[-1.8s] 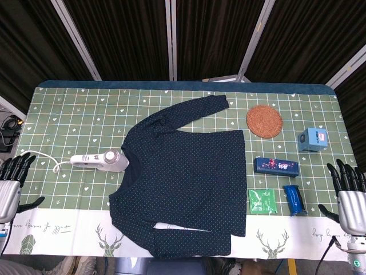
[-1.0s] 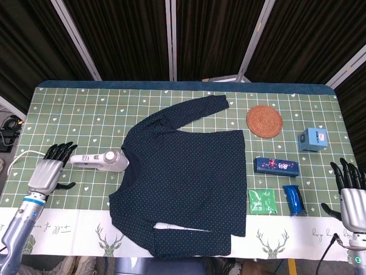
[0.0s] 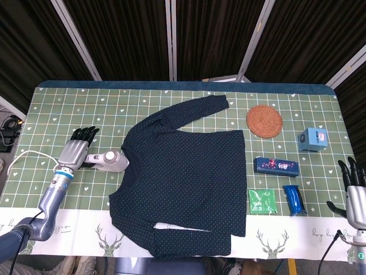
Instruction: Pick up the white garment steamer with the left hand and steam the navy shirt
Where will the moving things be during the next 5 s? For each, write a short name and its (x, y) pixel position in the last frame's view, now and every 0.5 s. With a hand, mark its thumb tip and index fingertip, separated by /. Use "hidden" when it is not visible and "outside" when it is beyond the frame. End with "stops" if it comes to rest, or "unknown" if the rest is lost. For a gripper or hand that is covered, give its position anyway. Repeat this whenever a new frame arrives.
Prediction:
white garment steamer: (102, 161) (103, 160) (109, 159) (136, 158) (159, 164) (163, 172) (168, 184) (169, 193) (163, 189) (159, 186) (162, 192)
left robot hand: (96, 163)/(99, 129) (98, 163)/(99, 142) (104, 162)/(103, 151) (127, 161)/(130, 149) (151, 165)/(157, 155) (154, 172)/(162, 162) (159, 183)/(169, 174) (161, 192)/(172, 183) (155, 187)/(166, 178) (150, 184)/(162, 175) (154, 189)/(165, 181)
right robot hand: (327, 202)/(339, 160) (327, 202)/(338, 161) (326, 202)/(337, 161) (327, 202)/(338, 160) (332, 201)/(347, 160) stops

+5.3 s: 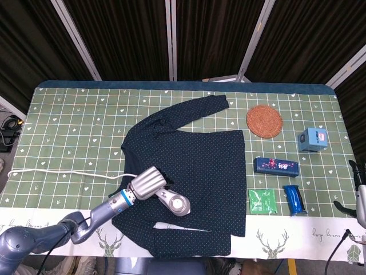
white garment steamer: (167, 198) (161, 194) (153, 189) (154, 193) (159, 201) (153, 199) (141, 193) (148, 199) (150, 203) (145, 199) (128, 179)
left robot hand: (159, 196)/(171, 187) (153, 192)/(165, 183) (145, 187)/(156, 178) (146, 191)/(157, 182) (151, 199)/(163, 190) (144, 197)/(156, 188) (133, 191)/(144, 182) (139, 198)/(150, 189) (142, 201)/(153, 192) (137, 198)/(148, 189) (119, 179)/(127, 169)

